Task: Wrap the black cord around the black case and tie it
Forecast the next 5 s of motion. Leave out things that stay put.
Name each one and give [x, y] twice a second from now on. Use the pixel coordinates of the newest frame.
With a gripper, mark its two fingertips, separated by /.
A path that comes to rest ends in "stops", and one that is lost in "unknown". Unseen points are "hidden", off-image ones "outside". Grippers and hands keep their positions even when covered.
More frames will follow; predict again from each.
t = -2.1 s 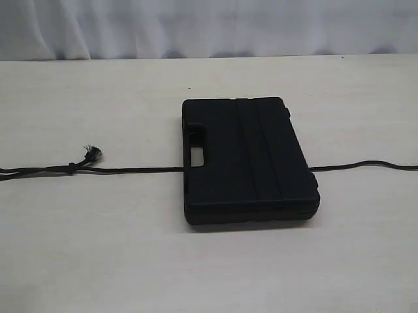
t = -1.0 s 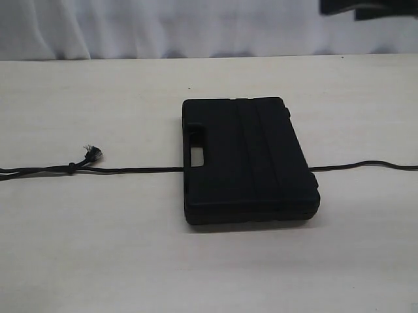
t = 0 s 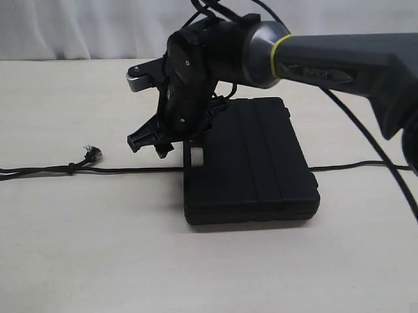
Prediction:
black plastic case: [249, 160] [249, 161] [250, 161] [248, 152] [242, 137] [267, 121] [281, 127] [272, 140] stops
black cord with knotted loop: [196, 169] [196, 169] [196, 170] [197, 165] [199, 159] [208, 157] [216, 156] stops
robot's right gripper: [160, 151]/[188, 139] [172, 152]/[198, 139] [177, 158]/[193, 150] [179, 158]/[189, 153] [180, 135]/[189, 131] [252, 80]/[264, 76] [338, 37]/[342, 37] [218, 101]/[239, 89] [205, 153]/[222, 133] [213, 150]/[226, 129] [217, 148]/[226, 133]

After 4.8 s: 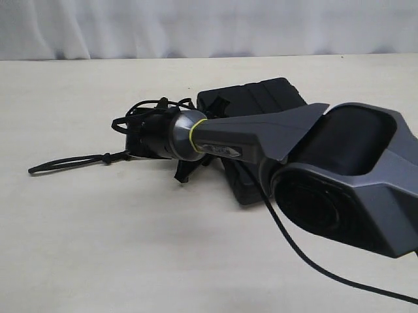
black plastic case: [272, 140] [277, 136] [291, 108] [353, 96] [383, 93] [392, 93] [388, 92] [355, 95] [326, 101] [325, 104] [324, 108]
black cord with knotted loop: [217, 156] [218, 155] [222, 151] [239, 153] [242, 156] [242, 156] [244, 157] [239, 162] stops
robot's right gripper: [217, 149]/[226, 133] [215, 142]/[225, 129] [252, 91]/[265, 84] [334, 57]/[348, 57] [387, 47]/[400, 52] [409, 54]/outside [392, 55]/[407, 56] [351, 47]/[364, 48] [309, 50]/[321, 51] [308, 63]/[322, 63] [307, 66]/[321, 66]

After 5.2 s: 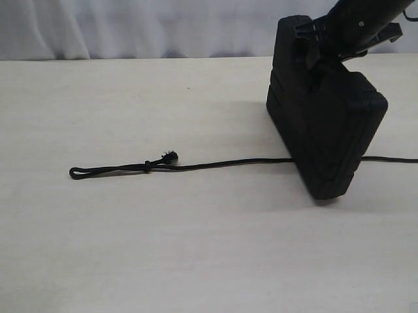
black cord with knotted loop: [239, 162] [239, 162] [239, 162] [239, 162] [239, 162] [239, 162] [239, 162] [239, 162] [242, 161] [259, 159] [269, 160]
robot's left gripper: outside outside outside outside outside outside [112, 123]/[119, 132] [127, 147]/[137, 169] [146, 164]/[151, 183] [169, 161]/[174, 164] [203, 150]/[227, 144]
robot's right gripper: [306, 67]/[323, 66] [308, 54]/[327, 54] [310, 56]/[329, 55] [320, 60]/[339, 57] [318, 57]/[338, 54] [319, 60]/[339, 57] stops

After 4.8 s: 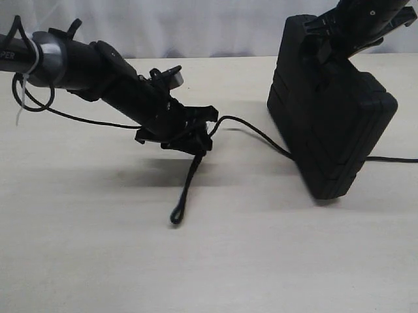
black cord with knotted loop: [269, 158] [268, 164] [268, 167] [272, 164] [282, 155] [293, 147] [300, 127] [303, 112] [309, 110] [318, 111] [329, 116]
robot's left gripper: [199, 150]/[214, 146] [198, 134]/[212, 150] [178, 140]/[165, 160] [198, 161]/[176, 179] [200, 175]/[196, 180] [215, 163]/[216, 168] [211, 96]/[214, 101] [239, 74]/[243, 79] [230, 51]/[232, 58] [249, 56]/[251, 63] [280, 66]/[281, 73]

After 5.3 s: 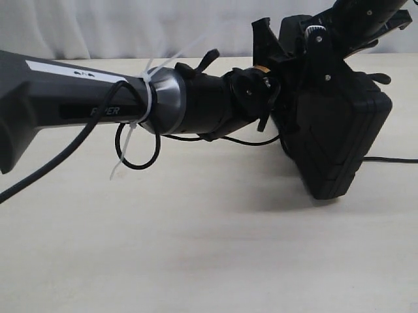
robot's left gripper: [298, 65]/[300, 72] [300, 61]/[306, 87] [286, 63]/[297, 84] [294, 88]/[297, 94] [307, 69]/[310, 75] [311, 65]/[314, 71] [315, 66]/[318, 73] stops
robot's right gripper: [314, 63]/[333, 61] [314, 63]/[333, 61] [314, 63]/[333, 61] [314, 63]/[333, 61] [313, 63]/[333, 61] [305, 54]/[336, 51] [368, 24]/[387, 20] [375, 71]/[378, 70] [366, 75]/[384, 69] [369, 95]/[396, 79] [363, 94]/[366, 92]

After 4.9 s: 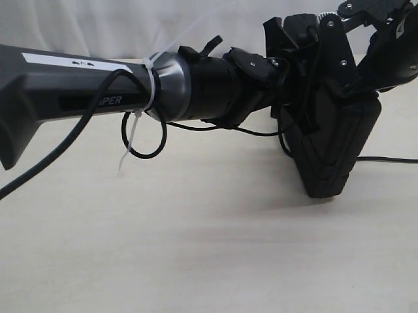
black plastic case: [323, 107] [322, 102] [314, 104] [299, 119] [281, 160] [281, 160] [281, 160] [272, 159] [238, 157] [225, 155] [225, 155]
black cord with knotted loop: [338, 117] [332, 112] [333, 110] [339, 124] [340, 147] [340, 147] [340, 147] [333, 150] [300, 154] [282, 146] [284, 144]
robot's left gripper: [318, 70]/[320, 76] [304, 55]/[308, 62] [279, 38]/[292, 59] [274, 37]/[287, 59] [298, 103]/[305, 128] [300, 145]/[309, 168] [176, 92]/[177, 94] [176, 117]/[176, 117] [181, 114]/[181, 114] [165, 79]/[165, 79] [173, 80]/[173, 80]
robot's right gripper: [364, 94]/[367, 92] [360, 91]/[363, 90] [378, 93]/[381, 92] [374, 103]/[377, 102] [347, 107]/[355, 103] [341, 100]/[370, 91] [390, 168]/[392, 168] [352, 184]/[355, 184] [284, 219]/[286, 219] [268, 152]/[270, 151] [329, 138]/[331, 138]

